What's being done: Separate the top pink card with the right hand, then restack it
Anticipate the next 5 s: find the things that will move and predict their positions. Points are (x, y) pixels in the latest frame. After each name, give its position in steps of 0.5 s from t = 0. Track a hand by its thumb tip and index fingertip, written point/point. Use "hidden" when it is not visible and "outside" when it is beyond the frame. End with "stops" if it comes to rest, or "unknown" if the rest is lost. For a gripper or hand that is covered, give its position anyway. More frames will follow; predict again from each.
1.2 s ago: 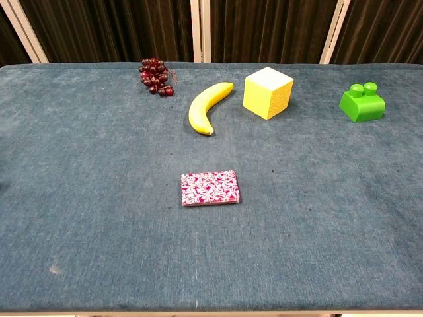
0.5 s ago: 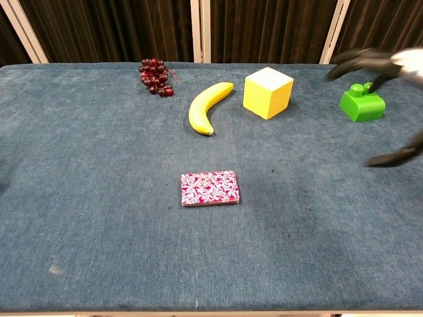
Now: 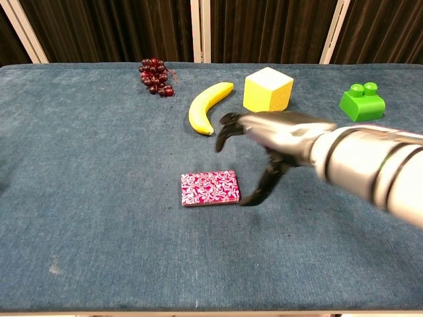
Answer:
pink patterned card: (210, 187) (210, 187) (210, 187) (210, 181) (233, 163) (269, 152) (270, 154) (269, 155) hidden hidden hidden
right robot hand: (241, 203)/(218, 151) (220, 208)/(203, 165) (217, 205)/(204, 170) (215, 199)/(207, 167) (238, 178)/(231, 149) (273, 167)/(265, 139) (260, 180)/(244, 146) (238, 194)/(218, 157) (221, 205)/(203, 169) (218, 206)/(204, 175) (223, 201)/(209, 170)

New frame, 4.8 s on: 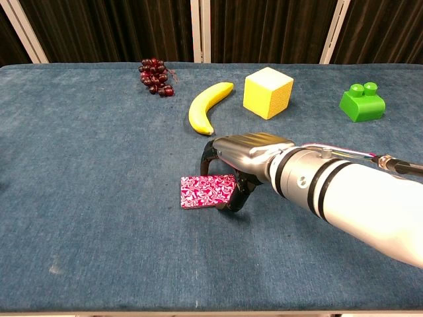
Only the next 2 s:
pink patterned card: (209, 191) (225, 175) (293, 186) (311, 204) (311, 204)
right robot hand: (216, 207)/(204, 176) (233, 192)/(218, 160) (307, 204)/(283, 166) (359, 191)/(329, 138) (403, 142)/(377, 75)

